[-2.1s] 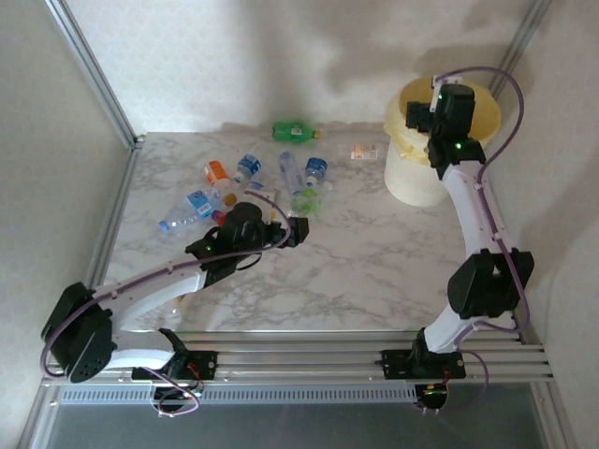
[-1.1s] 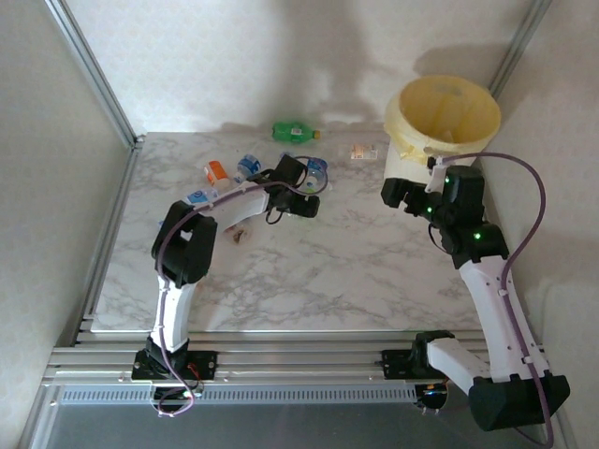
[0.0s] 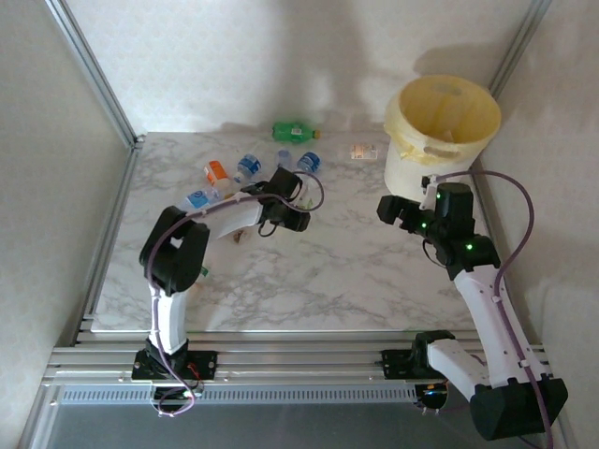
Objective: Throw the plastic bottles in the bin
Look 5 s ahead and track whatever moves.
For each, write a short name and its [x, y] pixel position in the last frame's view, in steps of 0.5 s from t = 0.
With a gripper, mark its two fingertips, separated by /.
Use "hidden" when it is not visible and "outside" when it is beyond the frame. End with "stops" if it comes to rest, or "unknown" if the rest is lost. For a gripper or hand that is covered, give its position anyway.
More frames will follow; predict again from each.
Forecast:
clear bottle with light green label: [301, 199] [329, 210] [335, 215] [338, 221] [359, 214] [404, 173] [449, 109] hidden hidden hidden hidden
robot's left gripper: [289, 217]/[304, 222] [316, 221]/[329, 231] [328, 225]/[339, 237] [331, 229]/[342, 242] [316, 225]/[338, 249] [253, 211]/[283, 218] [235, 217]/[266, 216] [231, 221]/[261, 216] [218, 227]/[249, 218] [218, 224]/[249, 216] [220, 231]/[249, 221]
robot's right gripper: [383, 203]/[414, 212] [357, 209]/[378, 217] [338, 210]/[353, 214] [333, 210]/[345, 214] [344, 208]/[356, 213] [405, 160]/[428, 160] [438, 100]/[468, 100] [421, 93]/[458, 95] [400, 148]/[435, 154] [375, 196]/[406, 201] [373, 205]/[404, 209]

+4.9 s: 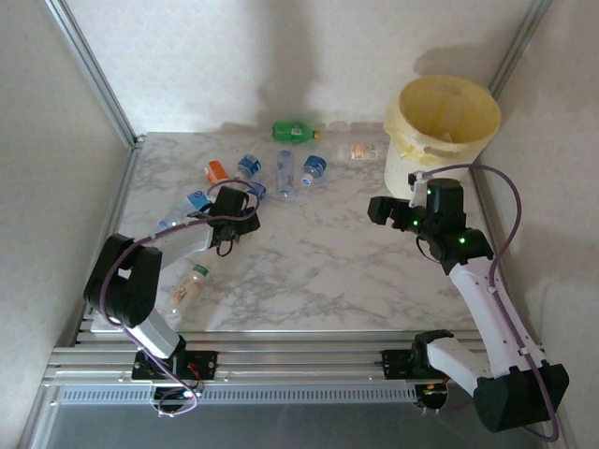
bottle with red label: [230, 225] hidden [262, 201] [291, 208] [321, 225] [330, 228] [332, 229] [336, 232] [367, 213] [433, 158] [460, 86]
robot's left gripper: [219, 228]/[249, 219] [225, 232]/[247, 225] [237, 220]/[258, 216] [285, 216]/[304, 226] [314, 232]/[331, 249] [321, 233]/[338, 252] [323, 233]/[341, 253] [322, 231]/[345, 256] [299, 219]/[327, 242] [252, 215]/[283, 220] [241, 222]/[270, 221]
robot's right gripper: [373, 204]/[404, 208] [373, 208]/[404, 212] [368, 212]/[397, 217] [352, 211]/[372, 216] [332, 215]/[347, 219] [322, 219]/[337, 225] [320, 220]/[333, 226] [323, 222]/[332, 227] [352, 204]/[368, 206] [421, 147]/[446, 149] [456, 89]/[480, 95]

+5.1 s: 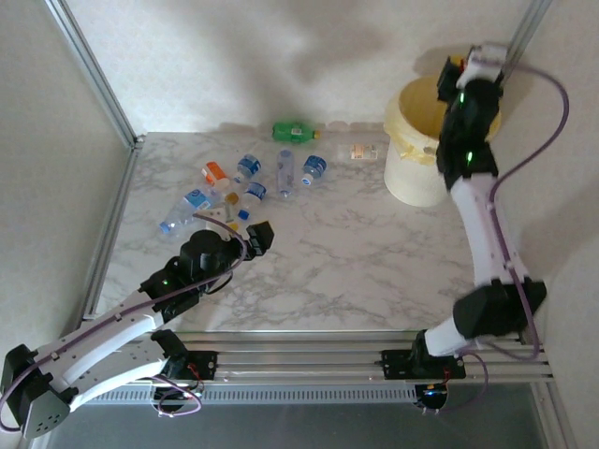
bottle with red label: [463, 71] [421, 121] stops
tea bottle with dark green neck band: hidden hidden [188, 289] [188, 289] [191, 288] [208, 281] [225, 274] [266, 258] [314, 239] [327, 239] [328, 239]
robot's left gripper: [237, 224]/[266, 221] [201, 242]/[231, 226] [181, 259]/[213, 243] [177, 277]/[208, 260] [186, 285]/[216, 269] [203, 278]/[226, 264] [215, 268]/[230, 259] [282, 227]/[298, 234] [316, 227]/[330, 240] [329, 229]/[341, 244] [323, 221]/[346, 246]
robot's right gripper: [460, 59]/[486, 66] [414, 123]/[449, 130] [406, 141]/[442, 151] [398, 152]/[433, 161] [398, 154]/[433, 163] [397, 157]/[431, 166] [390, 163]/[423, 172] [358, 197]/[382, 202] [332, 213]/[348, 216] [323, 217]/[335, 220] [328, 219]/[336, 221]

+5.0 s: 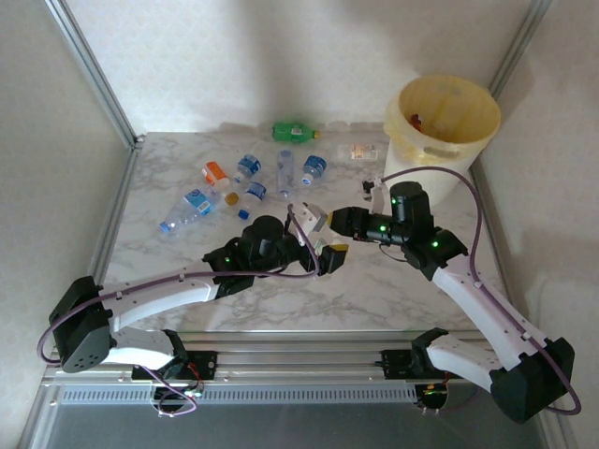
tea bottle with dark green neck band: [328, 239] hidden hidden hidden hidden [465, 137] stops
bottle with dark blue label and blue cap: [253, 196] [253, 196] [253, 196] [253, 196] [253, 196] [253, 196] [253, 196] [255, 193] [259, 194] [276, 195] [316, 213]
robot's left gripper: [323, 221]/[347, 246] [287, 219]/[315, 237] [268, 222]/[297, 233] [259, 226]/[288, 233] [242, 221]/[275, 219] [236, 207]/[262, 206] [235, 213]/[255, 213] [241, 211]/[255, 211] [246, 214]/[255, 214] [260, 216]/[269, 218] [300, 236]/[307, 241]
robot's right gripper: [328, 219]/[336, 221] [378, 189]/[392, 189] [441, 110]/[460, 112] [450, 48]/[485, 56] [419, 128]/[458, 137] [383, 204]/[413, 210] [381, 217]/[411, 222] [381, 218]/[411, 223] [380, 218]/[410, 224] [373, 221]/[400, 228] [356, 217]/[376, 220]

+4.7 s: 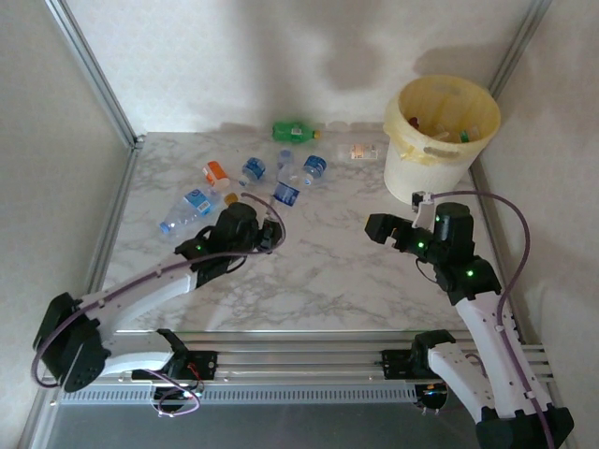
bottle with dark blue label and blue cap: [286, 193] [335, 227] [343, 230] [350, 232] [398, 203] [442, 162] [460, 137] hidden hidden hidden hidden
robot's left gripper: [270, 220]/[278, 223] [315, 247]/[322, 253] [326, 249]/[333, 256] [322, 241]/[341, 262] [279, 216]/[309, 232] [248, 218]/[278, 225] [241, 218]/[270, 226] [239, 219]/[269, 227] [240, 220]/[270, 228] [248, 224]/[277, 231] [251, 217]/[282, 220]
robot's right gripper: [367, 220]/[392, 227] [350, 217]/[369, 219] [338, 220]/[355, 223] [342, 221]/[354, 225] [387, 194]/[407, 196] [439, 147]/[469, 148] [444, 121]/[476, 123] [451, 118]/[484, 120] [449, 109]/[481, 111] [434, 80]/[469, 85] [428, 117]/[470, 122]

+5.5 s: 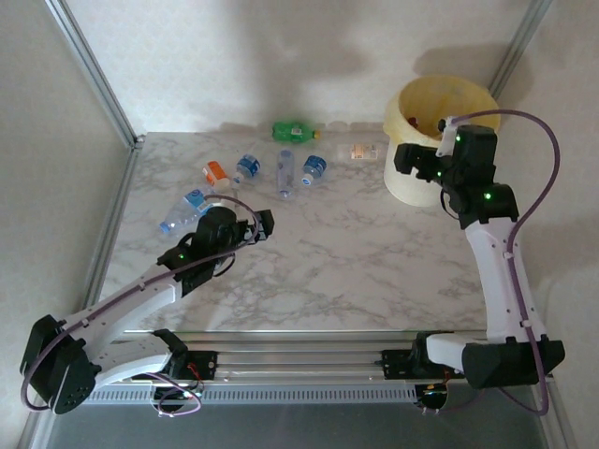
clear bluish unlabeled bottle: [285, 174] [285, 174] [285, 174] [285, 174] [285, 174] [284, 174] [283, 174] [273, 172] [305, 181] [333, 201] [350, 213]
robot's left gripper: [234, 216]/[266, 212] [238, 217]/[269, 212] [257, 195]/[287, 192] [264, 187]/[290, 185] [269, 178]/[294, 178] [271, 181]/[294, 181] [276, 183]/[290, 184] [265, 188]/[279, 189] [292, 201]/[304, 208] [321, 220]/[331, 230] [340, 232]/[348, 244]
robot's right gripper: [403, 151]/[440, 157] [388, 171]/[423, 174] [373, 195]/[406, 196] [370, 210]/[402, 210] [372, 214]/[405, 214] [373, 218]/[406, 219] [374, 221]/[407, 221] [373, 223]/[406, 224] [368, 221]/[399, 222] [359, 216]/[385, 216] [351, 211]/[374, 215]

